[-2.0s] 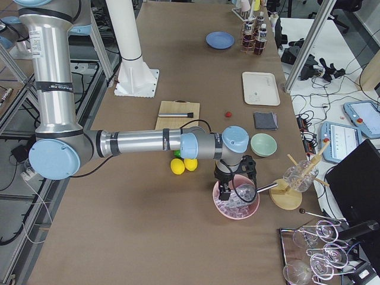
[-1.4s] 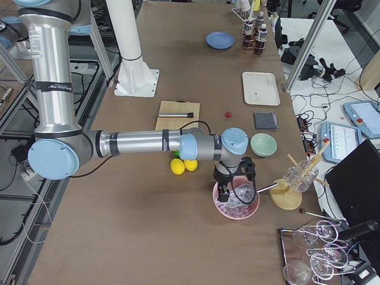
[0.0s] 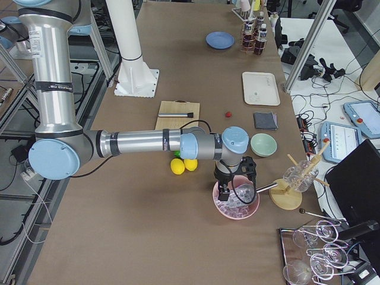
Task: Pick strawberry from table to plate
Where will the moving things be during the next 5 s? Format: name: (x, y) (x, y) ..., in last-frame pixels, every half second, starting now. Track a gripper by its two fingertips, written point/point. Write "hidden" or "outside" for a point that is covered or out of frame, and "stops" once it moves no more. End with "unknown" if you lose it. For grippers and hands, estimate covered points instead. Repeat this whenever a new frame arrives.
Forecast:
robot's left gripper: outside/(227, 5) outside/(228, 6) (231, 1)/(230, 6) (232, 6)/(231, 11) (229, 18)/(228, 23) (224, 27)/(222, 31) (221, 31)/(220, 35) (221, 33)/(220, 35) (221, 34)/(221, 34) (222, 33)/(222, 33) (224, 30)/(223, 30)
robot's right gripper: (218, 179)/(221, 198) (217, 179)/(220, 199) (217, 179)/(220, 199) (222, 170)/(224, 190) (226, 157)/(229, 175) (227, 153)/(230, 171) stops

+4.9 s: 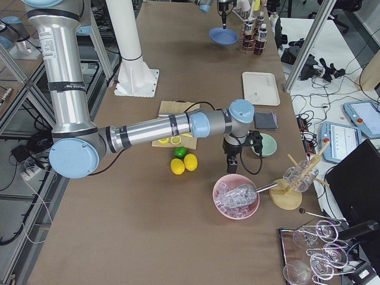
blue plate: (223, 36) (219, 49) (215, 62) (211, 72) (207, 77) (203, 81) stops
robot's left gripper: (223, 30)/(223, 30) (222, 36)/(222, 36) (220, 50)/(220, 50) (207, 64)/(207, 65) (200, 71)/(200, 71) (201, 68)/(201, 71) (205, 61)/(206, 65) (209, 58)/(210, 62) stops
robot's right gripper: (227, 154)/(229, 172) (227, 153)/(230, 171) (232, 145)/(237, 162) (234, 142)/(239, 158) (234, 132)/(236, 147) (234, 121)/(236, 135) (230, 106)/(230, 119) (221, 106)/(221, 117) (224, 106)/(225, 117) (226, 108)/(227, 118) (229, 109)/(230, 118)

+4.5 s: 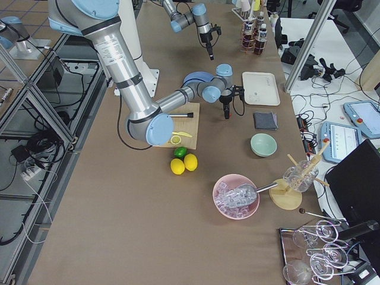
red strawberry: (228, 114) (229, 113) (230, 111) (230, 110) (220, 98) (210, 85) (204, 81) (201, 84) (196, 84) (195, 86) (195, 88)
robot's left gripper: (210, 57)/(211, 61) (211, 57)/(212, 61) (211, 56)/(212, 61) (213, 55)/(214, 59) (221, 44)/(223, 48) (226, 31)/(228, 36) (226, 19)/(226, 25) (227, 16)/(226, 22) (227, 16)/(227, 21) (226, 15)/(226, 21) (228, 4)/(227, 11)
robot's right gripper: (226, 108)/(227, 118) (229, 109)/(230, 118) (229, 113)/(229, 117) (232, 105)/(233, 109) (226, 91)/(226, 95) (214, 80)/(214, 83) (202, 78)/(202, 82) (202, 82)/(202, 85) (203, 76)/(204, 84) (212, 75)/(213, 84) (226, 112)/(231, 123)

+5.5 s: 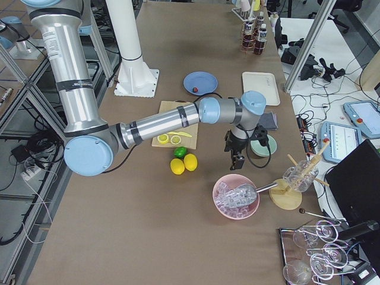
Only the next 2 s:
robot's right gripper: (226, 153)/(232, 170) (219, 172)/(223, 192) (220, 181)/(224, 201) (222, 180)/(226, 201) (223, 179)/(226, 200)

